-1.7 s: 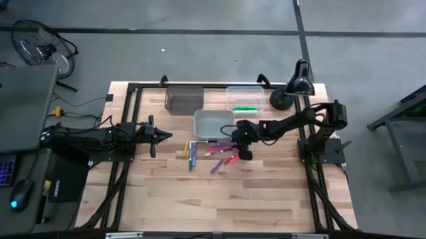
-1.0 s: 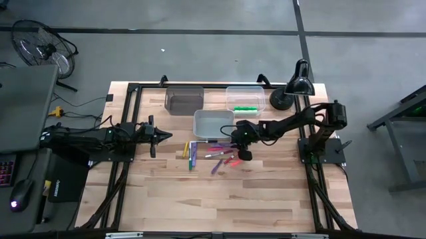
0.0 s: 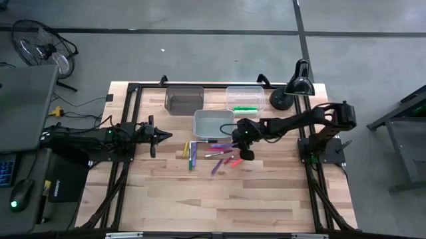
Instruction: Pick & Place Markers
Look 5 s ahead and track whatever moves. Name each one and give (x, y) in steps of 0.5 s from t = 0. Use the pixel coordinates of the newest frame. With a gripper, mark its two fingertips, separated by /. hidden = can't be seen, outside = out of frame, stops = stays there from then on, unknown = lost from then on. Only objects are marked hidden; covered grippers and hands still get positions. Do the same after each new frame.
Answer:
purple marker: (222, 145) (223, 138) (225, 126) (233, 113) (240, 102) (243, 96) (241, 95) (241, 97) (241, 100) (242, 102) (242, 98)
robot's right gripper: (233, 147)/(233, 145) (232, 144)/(232, 141) (235, 128)/(236, 126) (242, 115)/(243, 113) (250, 106)/(251, 103) (253, 100)/(254, 97) (249, 100)/(250, 98) stops

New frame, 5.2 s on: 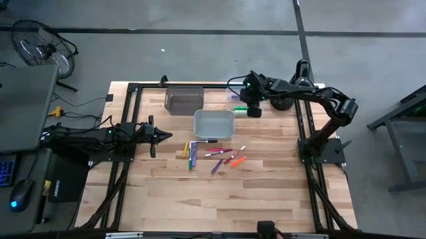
robot's left gripper: (172, 135)/(172, 135) (172, 135)/(172, 135) (172, 135)/(172, 135) (172, 134)/(172, 134) (171, 133)/(171, 136) (174, 136)/(174, 142) (186, 138)/(188, 145) (193, 145)/(198, 150) (190, 149)/(197, 151) (194, 152)/(201, 154) (194, 155)/(201, 157)
robot's right gripper: (247, 102)/(247, 97) (244, 110)/(244, 104) (247, 124)/(246, 119) (247, 133)/(247, 127) (253, 134)/(254, 128) stops

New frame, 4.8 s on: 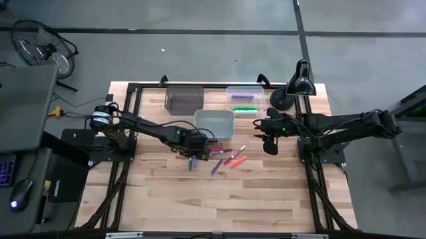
purple marker: (196, 155) (196, 155) (196, 155) (196, 157) (196, 158) hidden (228, 140) (230, 139) stops
white marker with green cap: (190, 159) (183, 158) (178, 157) stops
robot's left gripper: (193, 154)/(201, 156) (193, 155)/(200, 158) (193, 157)/(196, 158) (192, 159)/(195, 160) (196, 157)/(199, 159) (214, 148)/(216, 151) (226, 143)/(227, 145) stops
robot's right gripper: (254, 136)/(255, 130) (254, 138)/(255, 132) (254, 138)/(255, 132) (255, 138)/(255, 132) (254, 140)/(255, 134) (246, 143)/(245, 137) (238, 145)/(238, 138) (238, 139)/(238, 132) (240, 138)/(240, 129) (240, 146)/(238, 134) (233, 144)/(232, 133)

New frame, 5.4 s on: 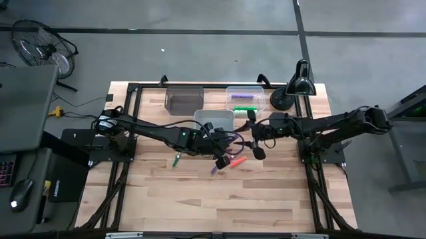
purple marker: (231, 139) (232, 139) (232, 138) (232, 135) (234, 124) (240, 101) (239, 94) (240, 97) (241, 99) (243, 100) (245, 101)
robot's left gripper: (227, 141)/(229, 144) (227, 141)/(228, 144) (227, 142)/(229, 148) (211, 136)/(215, 143) (194, 134)/(198, 141) (190, 135)/(194, 141) (186, 136)/(190, 143) stops
robot's right gripper: (233, 143)/(232, 133) (233, 141)/(233, 137) (233, 141)/(233, 138) (234, 137)/(234, 134) (236, 125)/(236, 122) (241, 98)/(243, 96) (240, 94)/(242, 92) (237, 95)/(240, 94) (237, 98)/(240, 96) (237, 99)/(240, 96) (233, 100)/(236, 97)

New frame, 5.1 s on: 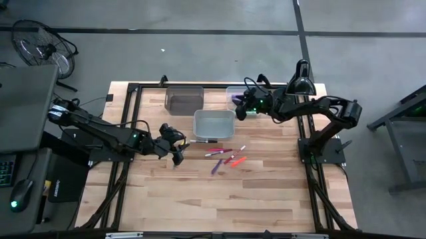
orange marker: (238, 162) (238, 162) (238, 162) (238, 162) (238, 162) (239, 162) (239, 163) (239, 164) (236, 162) (223, 152) (217, 135)
robot's right gripper: (232, 100)/(235, 97) (230, 111)/(232, 106) (232, 129)/(232, 124) (239, 143)/(238, 138) (242, 159)/(240, 154) (242, 161)/(240, 156) (241, 166)/(238, 161) (240, 165)/(239, 163) (237, 163)/(236, 161) (226, 157)/(226, 155) (216, 138)/(216, 136)

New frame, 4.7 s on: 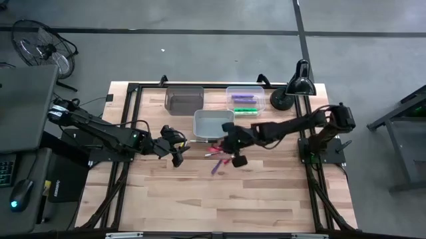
orange marker: (218, 147) (217, 127) (217, 125) (217, 123) (217, 122) (221, 125) (222, 127) stops
robot's right gripper: (220, 150)/(220, 148) (217, 129)/(216, 127) (215, 123)/(215, 121) (214, 121)/(214, 120) (217, 124)/(217, 122) (221, 127)/(221, 125) (222, 128)/(222, 126) (221, 129)/(221, 125) (221, 122)/(221, 118) (225, 130)/(224, 124) (225, 142)/(224, 137)

